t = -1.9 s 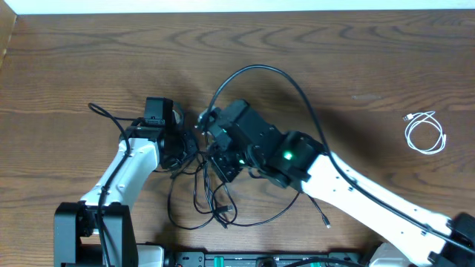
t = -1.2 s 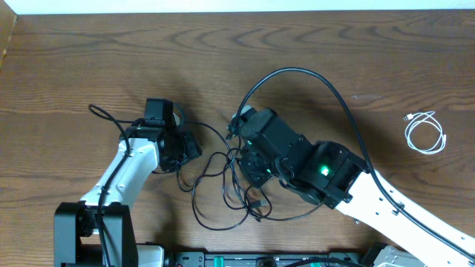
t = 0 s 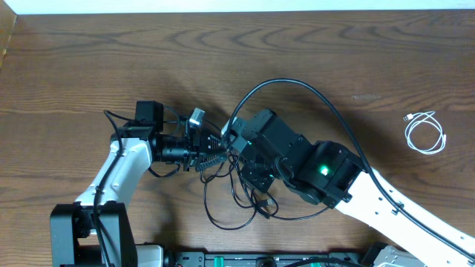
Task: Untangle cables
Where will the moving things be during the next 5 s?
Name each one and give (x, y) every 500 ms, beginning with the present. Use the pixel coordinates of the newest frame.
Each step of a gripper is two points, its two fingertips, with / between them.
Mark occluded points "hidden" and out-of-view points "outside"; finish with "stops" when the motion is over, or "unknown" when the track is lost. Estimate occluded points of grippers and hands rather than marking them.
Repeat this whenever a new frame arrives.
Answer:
black cable: (242, 181) (242, 182) (241, 184) (241, 185) (240, 187) (218, 184) (212, 183) (209, 181) (207, 180) (209, 179) (211, 177)
left gripper: (231, 142)/(229, 157) (233, 144)/(232, 158) (234, 149)/(233, 160) (234, 154)/(233, 162) (235, 159)/(233, 164) (210, 153)/(208, 157) (201, 152)/(198, 156) (196, 152)/(193, 157) stops
right gripper: (236, 157)/(240, 153) (235, 157)/(238, 153) (232, 158)/(236, 154) (230, 159)/(233, 155) (227, 160)/(231, 156) (230, 161)/(234, 155) (227, 160)/(231, 152) (223, 158)/(227, 148) (219, 156)/(222, 145) (217, 154)/(217, 142) (215, 152)/(213, 140)

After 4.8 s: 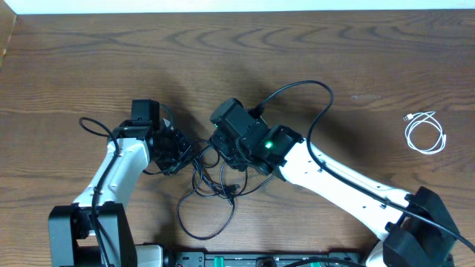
black cable: (211, 178) (212, 177) (214, 175) (217, 165) (211, 153) (203, 155) (211, 166) (215, 166) stops
left gripper: (193, 152)/(190, 156) (194, 152)/(191, 156) (195, 152)/(192, 156) (193, 152)/(191, 157) (190, 153)/(187, 158) (184, 155)/(181, 160) (184, 156)/(181, 161) (189, 154)/(186, 159) stops
right gripper: (215, 153)/(214, 141) (215, 151)/(212, 139) (215, 150)/(211, 138) (217, 142)/(215, 132) (227, 136)/(226, 127) (259, 140)/(257, 130) (275, 151)/(275, 140) (244, 162)/(245, 150) (220, 172)/(220, 158) (216, 173)/(216, 160) (211, 177)/(211, 167)

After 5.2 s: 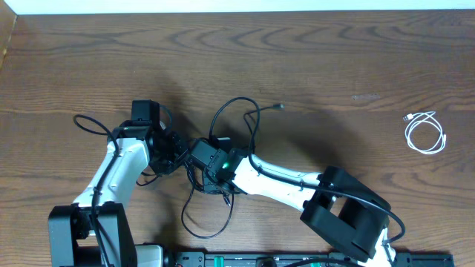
black cable: (215, 168) (221, 160) (226, 152) (232, 144) (230, 145) (228, 145) (227, 146) (227, 150) (227, 153) (226, 157) (222, 163)
left gripper: (189, 154)/(186, 159) (198, 147)/(196, 152) (207, 140)/(206, 145) (217, 133)/(217, 139) (206, 139)/(205, 144) (196, 145)/(194, 150) (189, 148)/(187, 153) (190, 148)/(188, 152) (190, 148)/(188, 152) (192, 147)/(190, 151) (198, 141)/(196, 146)
right gripper: (208, 181)/(208, 172) (216, 172)/(216, 164) (224, 162)/(225, 155) (232, 153)/(233, 147) (230, 161)/(231, 152) (231, 153)/(232, 142) (234, 135)/(234, 125) (227, 149)/(227, 139) (219, 162)/(219, 153) (215, 174)/(215, 165) (227, 176)/(227, 167)

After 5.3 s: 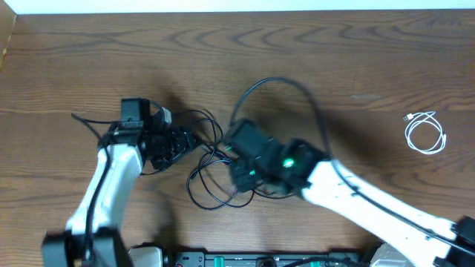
black cable: (220, 166) (224, 168) (222, 168) (210, 167) (206, 169) (217, 170) (228, 170) (233, 171) (217, 165) stops
left gripper: (202, 138)/(200, 143) (234, 143)/(232, 150) (251, 152)/(245, 160) (241, 170)/(231, 174) (233, 182)/(226, 187) (237, 190)/(231, 195) (242, 197)/(236, 203) (226, 200)/(220, 208) (196, 196)/(187, 196) (203, 181)/(199, 190) (210, 176)/(207, 189)
right gripper: (235, 177)/(235, 168) (263, 160)/(263, 154) (278, 154)/(278, 150) (275, 159)/(275, 156) (271, 160)/(271, 156) (265, 163)/(264, 158) (258, 165)/(257, 160) (248, 173)/(247, 167) (259, 171)/(258, 165) (261, 166)/(261, 160) (262, 163)/(262, 157)

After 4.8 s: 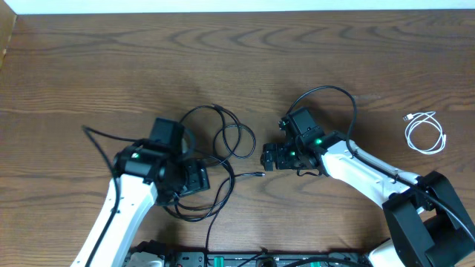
left gripper: (206, 174)/(205, 187) (214, 179)/(210, 192) (222, 184)/(215, 197) (222, 188)/(215, 199) (221, 185)/(214, 197) (222, 186)/(215, 198) (230, 191)/(221, 201) (228, 190)/(219, 198) (226, 188)/(217, 196) (218, 186)/(209, 192) (205, 185)/(198, 187)
right gripper: (262, 163)/(262, 157) (262, 163)/(262, 157) (262, 163)/(262, 157) (262, 163)/(262, 157) (262, 163)/(262, 157) (262, 163)/(262, 157) (262, 163)/(262, 157) (259, 162)/(259, 156) (246, 162)/(246, 156) (241, 163)/(240, 156) (241, 164)/(241, 157)

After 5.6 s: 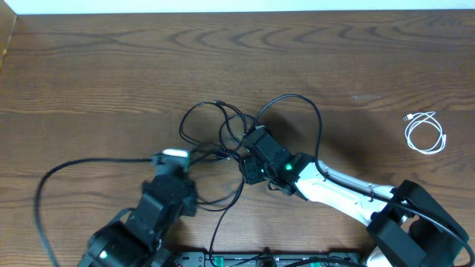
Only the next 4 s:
black cable: (218, 159) (215, 159) (214, 159) (215, 160) (221, 165) (235, 170) (253, 173) (257, 174) (258, 174)
left gripper: (190, 184)/(184, 181) (166, 183)/(160, 184) (157, 180)/(151, 183) (175, 178)/(167, 182) (199, 177)/(189, 183) (209, 174)/(198, 178) (212, 166)/(200, 167) (246, 194)/(235, 199) (274, 214)/(263, 220)
right gripper: (242, 165)/(241, 158) (242, 163)/(242, 157) (241, 161)/(241, 155) (240, 160)/(240, 154) (245, 164)/(245, 157) (262, 167)/(262, 160) (286, 167)/(286, 161) (295, 169)/(296, 162) (297, 168)/(299, 161)

